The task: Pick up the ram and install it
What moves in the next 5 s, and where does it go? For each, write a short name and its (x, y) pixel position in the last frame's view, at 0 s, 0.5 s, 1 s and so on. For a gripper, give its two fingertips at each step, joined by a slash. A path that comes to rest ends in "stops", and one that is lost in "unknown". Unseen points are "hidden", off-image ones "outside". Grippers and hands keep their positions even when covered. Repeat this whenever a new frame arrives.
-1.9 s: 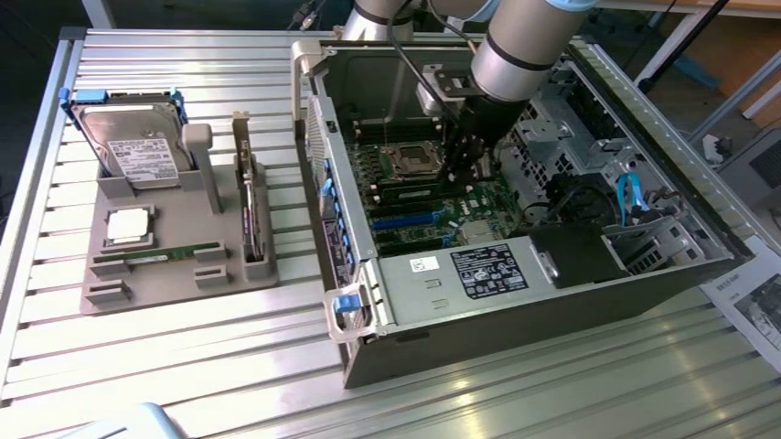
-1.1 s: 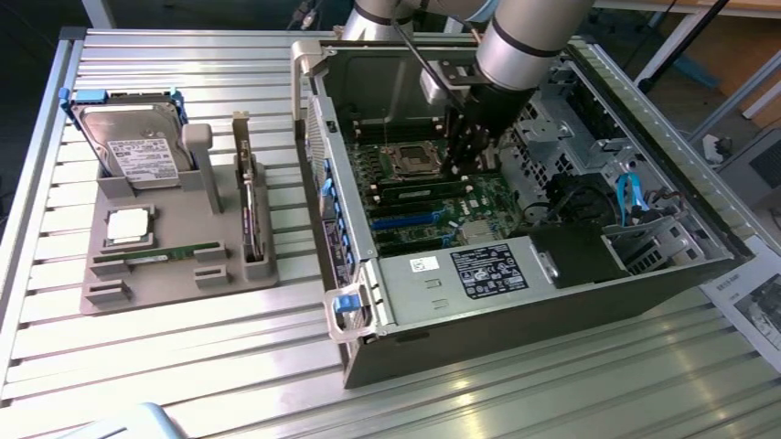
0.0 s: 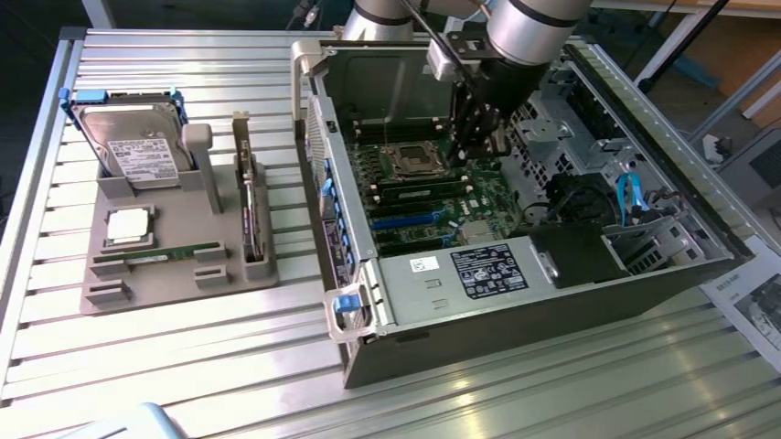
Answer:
gripper: (445, 217)/(446, 223) (447, 209)/(448, 215) (449, 200)/(450, 206) (450, 194)/(451, 199) (452, 187)/(453, 193) (454, 178)/(455, 184) stops

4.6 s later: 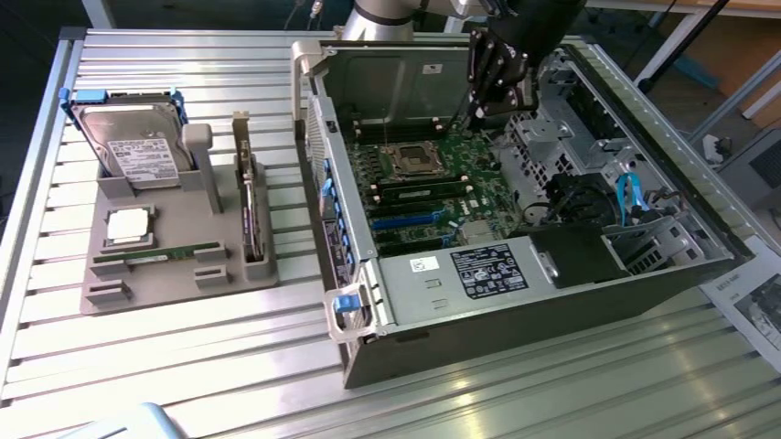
gripper: (455, 179)/(455, 179) (455, 179)/(455, 179) (455, 179)/(455, 179) (455, 179)/(455, 179) (462, 179)/(462, 179) (477, 179)/(477, 179) (491, 180)/(491, 180) (499, 180)/(499, 180) stops

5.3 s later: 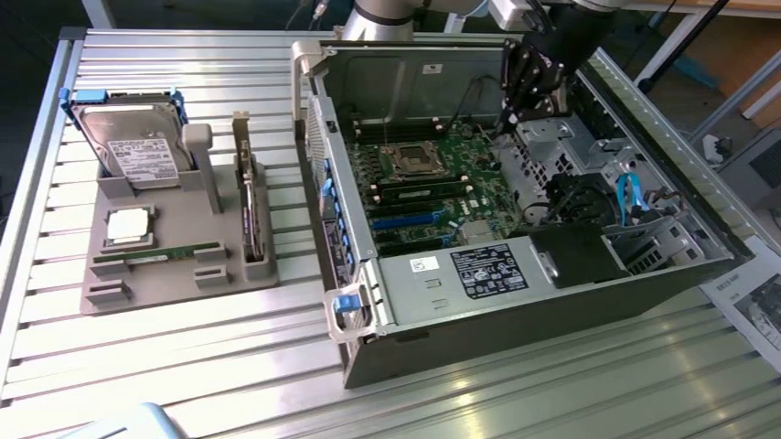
gripper: (496, 187)/(496, 187) (494, 192)/(495, 192) (492, 197)/(492, 197) (490, 201)/(490, 201) (489, 204)/(489, 204) (488, 208)/(488, 208) (486, 212)/(486, 212) (485, 217)/(485, 217) (483, 220)/(483, 220) stops

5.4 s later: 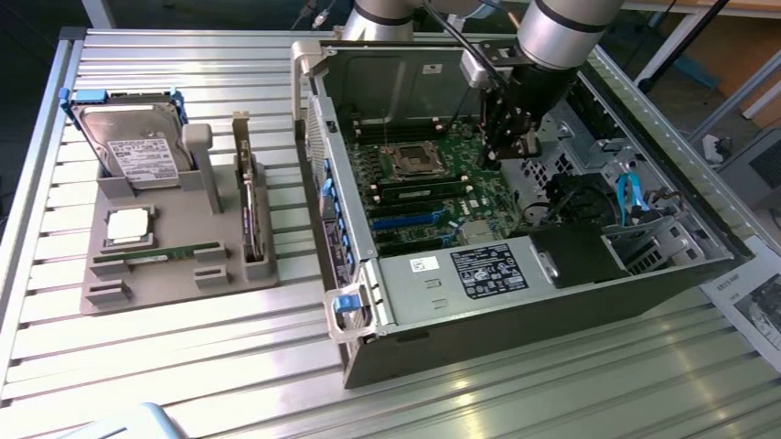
gripper: (482, 225)/(482, 225) (481, 226)/(481, 226) (475, 227)/(475, 227) (473, 228)/(473, 228) (473, 229)/(473, 230) (471, 234)/(471, 234) (471, 236)/(471, 236) stops

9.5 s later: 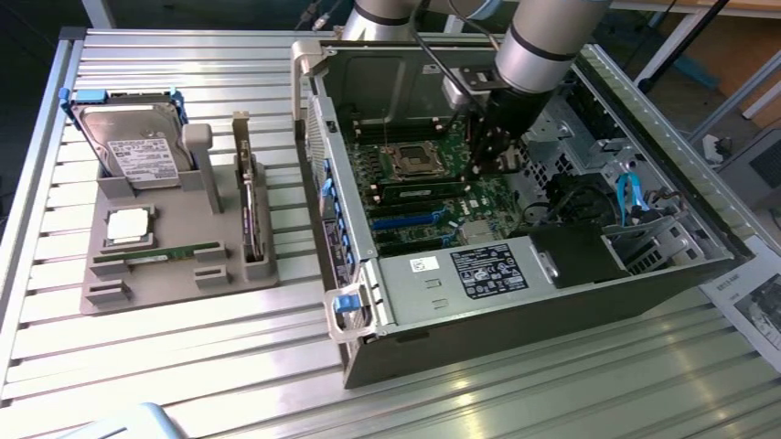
gripper: (468, 239)/(468, 240) (468, 235)/(468, 235) (467, 234)/(467, 234) (467, 234)/(467, 234) (464, 234)/(464, 234) (464, 234)/(464, 234) (464, 234)/(464, 234) (462, 234)/(462, 234) (455, 234)/(455, 234) (445, 234)/(445, 234) (434, 233)/(434, 233)

